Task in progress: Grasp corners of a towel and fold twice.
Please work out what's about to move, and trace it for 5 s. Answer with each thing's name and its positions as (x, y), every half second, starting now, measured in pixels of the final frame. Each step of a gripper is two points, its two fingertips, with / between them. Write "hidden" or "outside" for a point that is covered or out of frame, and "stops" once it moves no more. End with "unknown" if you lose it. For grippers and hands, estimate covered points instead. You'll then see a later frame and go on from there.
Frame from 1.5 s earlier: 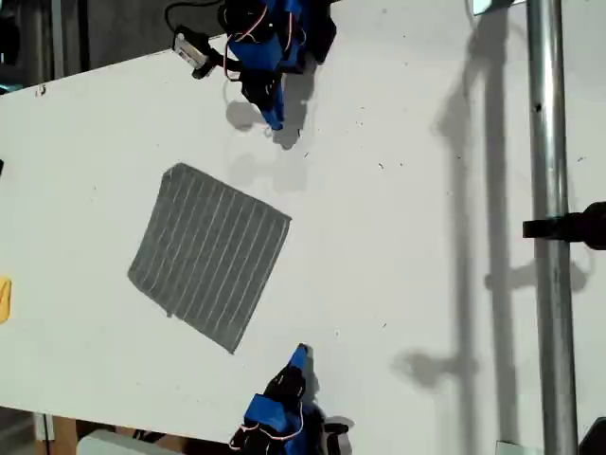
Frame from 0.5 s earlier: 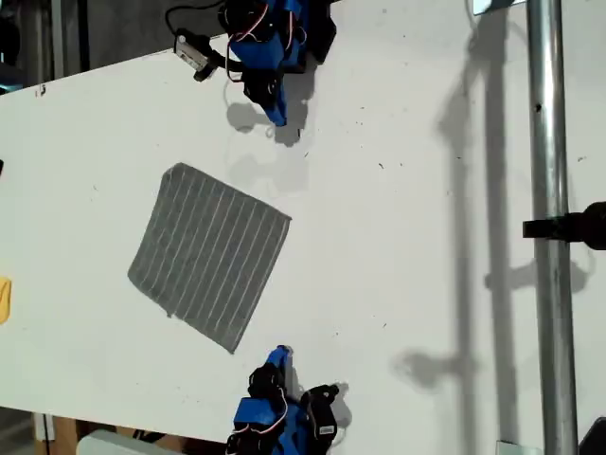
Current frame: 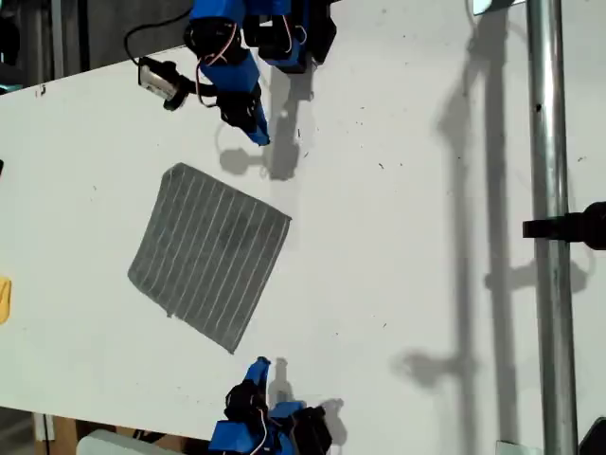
robot's left gripper: (263, 355)/(263, 355) (213, 362)/(213, 362) (191, 359)/(191, 360) (193, 361)/(193, 365) (194, 361)/(195, 365) (198, 360)/(198, 366) (210, 351)/(210, 365) (224, 341)/(222, 366) (237, 332)/(234, 356) (250, 326)/(246, 345) (247, 323)/(247, 324)
robot's right gripper: (261, 137)/(261, 137) (248, 185)/(248, 185) (247, 198)/(247, 201) (251, 197)/(261, 228) (270, 205)/(280, 229) (269, 209)/(269, 209) (285, 202)/(285, 203) (284, 202)/(284, 203) stops

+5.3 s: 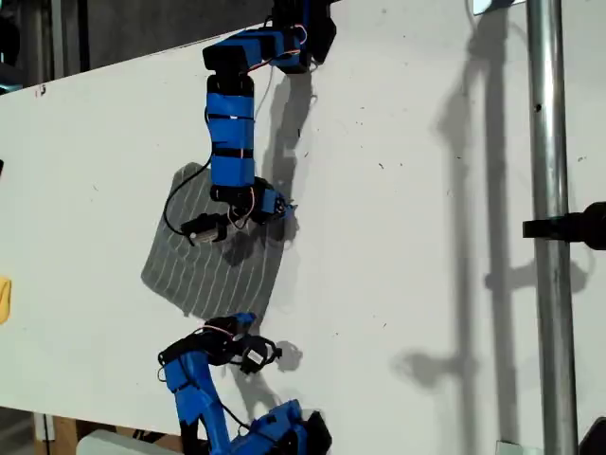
gray striped towel: (218, 251) (219, 251) (218, 251) (224, 258) (282, 253) (266, 249) (254, 245) (253, 244) (257, 245) stops
robot's left gripper: (250, 332)/(247, 346) (241, 333)/(236, 357) (254, 332)/(251, 344) (259, 328)/(259, 329) (316, 326)/(316, 327) (268, 316)/(267, 316) (223, 308)/(222, 309) (252, 307)/(252, 307) (249, 330)/(244, 353) (265, 363)/(268, 382) (296, 348)/(296, 348)
robot's right gripper: (282, 202)/(282, 203) (281, 204)/(281, 204) (281, 204)/(281, 204) (276, 198)/(276, 198) (342, 177)/(342, 178) (274, 165)/(274, 165) (236, 158)/(236, 159) (271, 162)/(271, 163) (266, 139)/(271, 164) (281, 91)/(275, 118) (290, 89)/(282, 130)

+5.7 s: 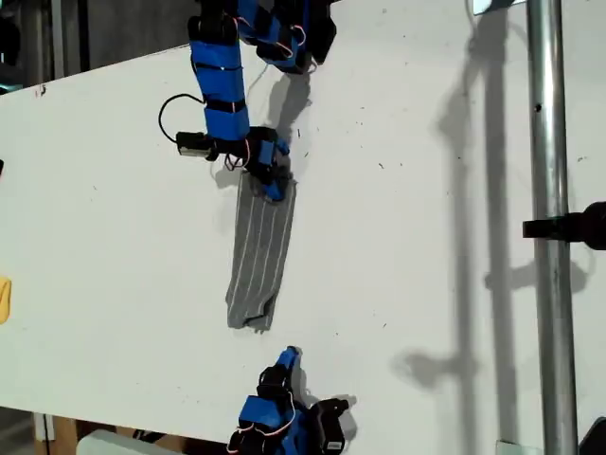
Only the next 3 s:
gray striped towel: (260, 247) (254, 243) (280, 170) (275, 178) stops
robot's right gripper: (282, 153)/(275, 187) (260, 166)/(260, 167) (268, 104)/(268, 105) (262, 184)/(262, 197) (208, 167)/(205, 183) (286, 115)/(286, 115) (286, 114)/(284, 118)

